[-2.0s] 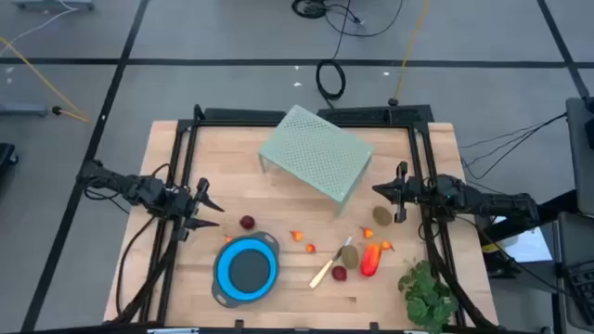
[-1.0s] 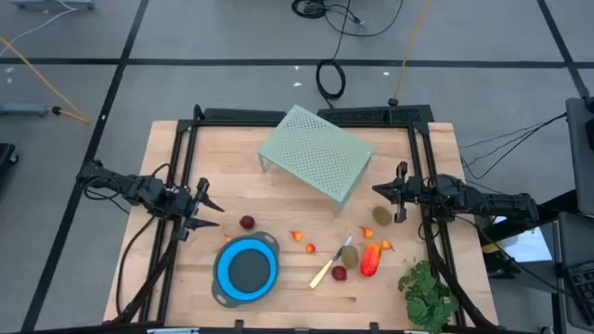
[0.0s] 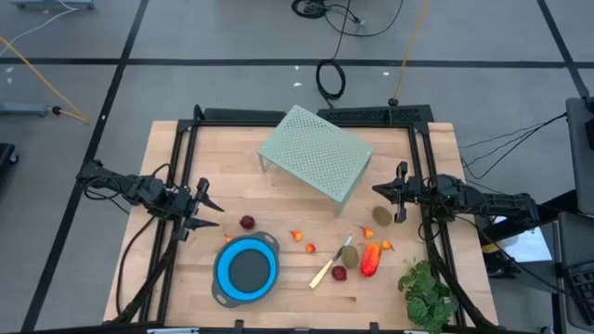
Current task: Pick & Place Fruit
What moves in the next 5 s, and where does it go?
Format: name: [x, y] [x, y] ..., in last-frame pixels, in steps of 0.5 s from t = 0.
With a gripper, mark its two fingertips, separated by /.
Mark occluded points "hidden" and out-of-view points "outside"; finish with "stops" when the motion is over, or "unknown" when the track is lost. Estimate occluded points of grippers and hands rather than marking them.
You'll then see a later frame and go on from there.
robot's left gripper: [224, 213]/[219, 226] [224, 213]/[219, 226] [223, 208]/[219, 221] [229, 197]/[226, 210] [244, 213]/[244, 224] [228, 234]/[235, 241] [229, 238]/[235, 245] [231, 239]/[235, 248] [218, 234]/[226, 240] [223, 240]/[231, 246] [224, 248]/[232, 254]

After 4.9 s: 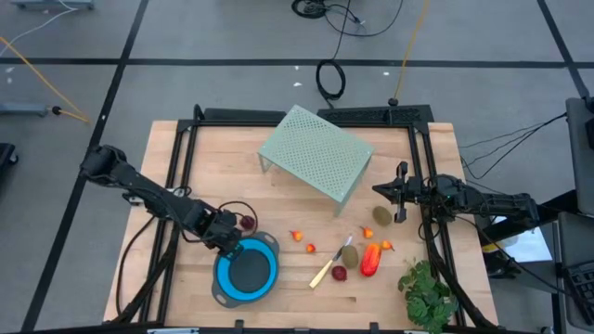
blue and gray colander: [246, 270] [246, 270] [246, 270] [247, 271] [248, 269] [252, 266] [257, 261] [265, 248] [270, 234] [273, 219] [278, 200]
robot's left gripper: [221, 247]/[229, 253] [227, 249]/[235, 256] [230, 253]/[231, 254] [231, 255]/[231, 255] [238, 257]/[238, 257] [245, 257]/[245, 257] [251, 247]/[251, 247] [257, 229]/[257, 229] [262, 211]/[262, 211] [260, 194]/[260, 194] [264, 173]/[264, 173]

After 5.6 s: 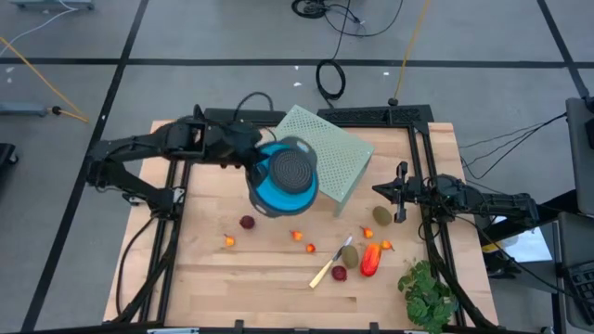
blue and gray colander: [283, 177] [285, 151] [284, 147] [288, 141] [291, 125] [292, 114] [292, 116] [292, 119] [293, 128] [293, 136] [293, 134]
robot's left gripper: [269, 152]/[269, 152] [268, 138]/[268, 138] [266, 136]/[266, 136] [273, 137]/[273, 137] [270, 116]/[270, 116] [270, 114]/[270, 114] [269, 114]/[269, 114] [273, 120]/[273, 120] [278, 125]/[278, 125] stops

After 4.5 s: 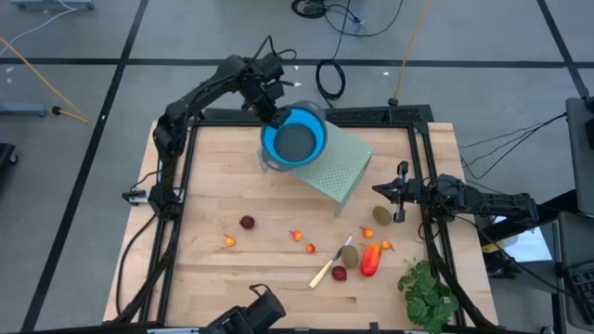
robot's left gripper: [277, 130]/[277, 130] [278, 127]/[278, 127] [276, 125]/[276, 125] [277, 127]/[277, 127] [278, 127]/[278, 127] [275, 128]/[276, 128] [275, 128]/[277, 129] [274, 128]/[279, 130] [271, 126]/[281, 130] [270, 124]/[280, 126] [270, 112]/[280, 115]

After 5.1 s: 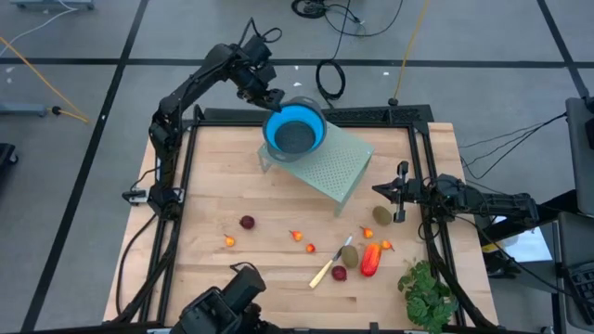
robot's left gripper: [269, 109]/[279, 112] [252, 104]/[263, 109] [238, 96]/[249, 102] [232, 97]/[243, 106] [237, 96]/[248, 106] [251, 99]/[261, 111] [256, 107]/[264, 121] [260, 118]/[268, 132] [267, 130]/[274, 145] [253, 143]/[259, 158] [244, 152]/[247, 167]

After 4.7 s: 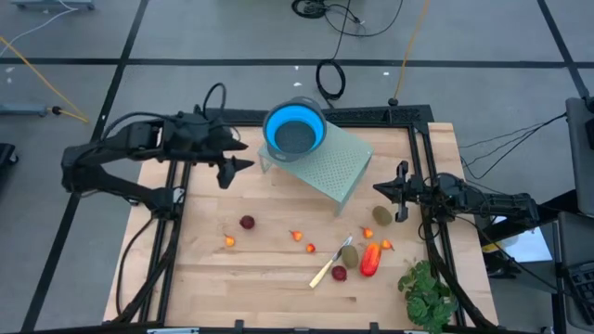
robot's left gripper: [249, 146]/[254, 161] [240, 158]/[242, 173] [230, 169]/[231, 183] [225, 175]/[225, 189] [224, 181]/[223, 194] [222, 178]/[222, 191] [231, 182]/[231, 195] stops
robot's right gripper: [371, 189]/[371, 189] [371, 189]/[371, 189] [371, 189]/[371, 189] [371, 189]/[371, 189] [371, 189]/[371, 189] [371, 189]/[371, 189] [371, 189]/[371, 189] [375, 182]/[375, 182] [372, 186]/[372, 186] [365, 196]/[365, 196] [367, 221]/[367, 221]

